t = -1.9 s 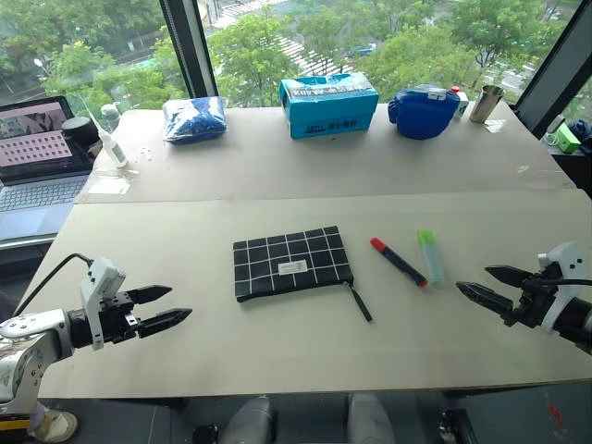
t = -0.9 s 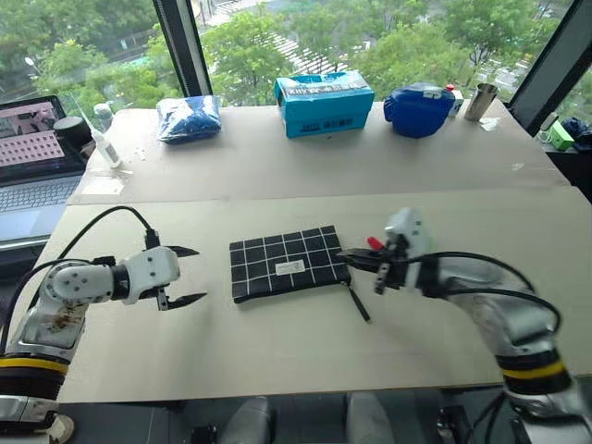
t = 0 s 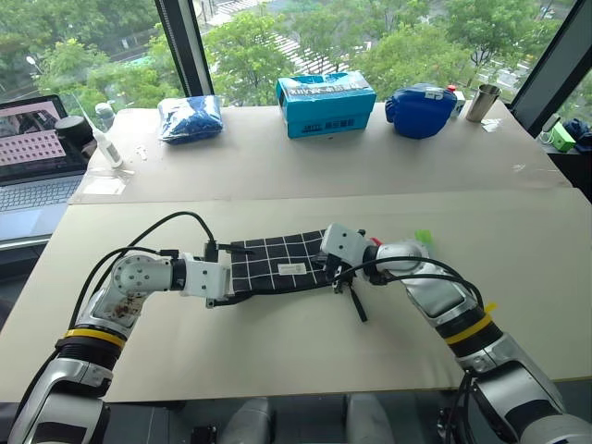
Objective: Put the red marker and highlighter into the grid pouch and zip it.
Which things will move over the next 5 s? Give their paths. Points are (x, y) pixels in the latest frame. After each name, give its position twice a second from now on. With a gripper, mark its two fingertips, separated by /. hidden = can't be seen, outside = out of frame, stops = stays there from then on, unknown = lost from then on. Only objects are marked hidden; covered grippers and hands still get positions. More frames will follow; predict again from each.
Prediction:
black grid pouch: (291, 263) (291, 260) (288, 258) (275, 242) (271, 234) (274, 232) (276, 229) (278, 229) (279, 230) (281, 230) (283, 233)
left gripper: (255, 253)/(253, 295) (261, 263)/(260, 284) (263, 273)/(262, 277) (256, 258)/(256, 263) (255, 251)/(255, 256) (257, 247)/(258, 253) (259, 243)/(259, 249) (258, 240)/(259, 246) (259, 238)/(260, 244) (261, 237)/(262, 243) (263, 242)/(264, 248)
right gripper: (311, 257)/(315, 263) (313, 252)/(316, 257) (316, 242)/(320, 247) (352, 226)/(340, 235) (349, 218)/(329, 229) (335, 220)/(316, 232) (321, 219)/(308, 227) (303, 227)/(298, 231) (281, 241)/(278, 245) (263, 250)/(259, 254) (320, 243)/(311, 247)

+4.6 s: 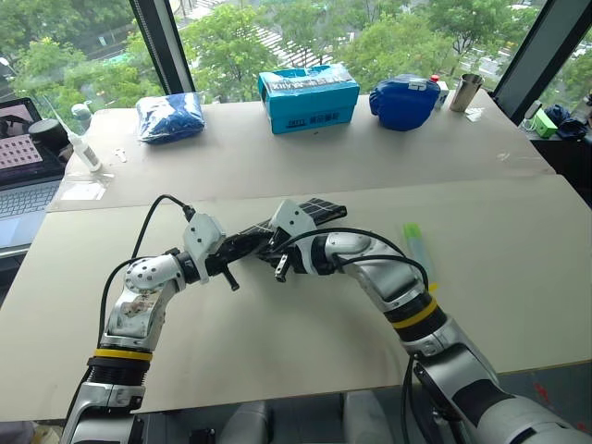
black grid pouch: (281, 229) (284, 234) (287, 238) (290, 238) (292, 237) (294, 239) (295, 241) (295, 242) stops
green highlighter: (429, 256) (429, 256) (429, 256) (429, 256) (426, 255) (439, 194) (399, 203) (381, 223) (363, 242) (331, 254) (323, 255)
left gripper: (262, 237)/(263, 242) (263, 244)/(264, 249) (264, 251)/(265, 256) (267, 252)/(268, 258) (268, 250)/(269, 256) (270, 248)/(271, 254) (271, 251)/(272, 256) (272, 255)/(273, 261) (274, 260)/(274, 265) stops
right gripper: (259, 252)/(255, 255) (335, 240)/(325, 245) (412, 229)/(395, 234) (439, 239)/(421, 243) (431, 254)/(418, 258) (443, 199)/(429, 206) (409, 202)/(396, 217) (388, 219)/(380, 234) (368, 235)/(364, 252) (335, 242)/(333, 259) (327, 241)/(325, 259)

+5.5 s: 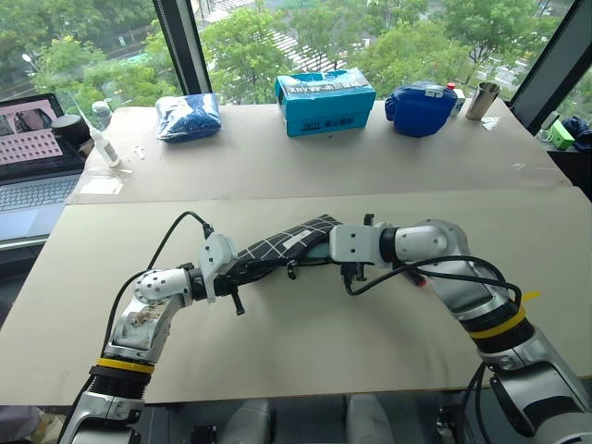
red-capped black marker: (398, 262) hidden (398, 262) (398, 262) (402, 261) (403, 252) (381, 244) (378, 242) hidden hidden hidden
right gripper: (319, 243)/(318, 261) (302, 250)/(302, 265) (346, 190)/(335, 226) (417, 241)/(395, 256) (415, 256)/(400, 266) (409, 253)/(402, 260) (391, 241)/(387, 254) (380, 240)/(377, 252) (345, 245)/(342, 256) (309, 251)/(308, 260) (315, 240)/(312, 258)

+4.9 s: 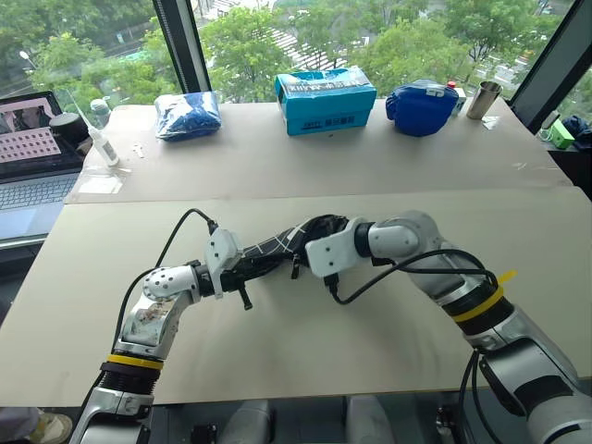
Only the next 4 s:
black grid pouch: (299, 244) (302, 238) (299, 230) (299, 231) (300, 233) (303, 236) (316, 245) (338, 268) (339, 267)
left gripper: (280, 257)/(281, 263) (279, 245)/(280, 251) (277, 239)/(278, 244) (277, 240)/(279, 246) (278, 242)/(279, 248) (278, 244)/(279, 250) (290, 258)/(290, 264) (306, 275)/(304, 281) (302, 254)/(302, 284)
right gripper: (298, 242)/(298, 259) (385, 228)/(370, 255) (323, 248)/(303, 266) (294, 247)/(282, 259) (329, 239)/(321, 248) (380, 230)/(376, 236) (414, 241)/(401, 252) (451, 277)/(438, 295) (443, 272)/(427, 290)

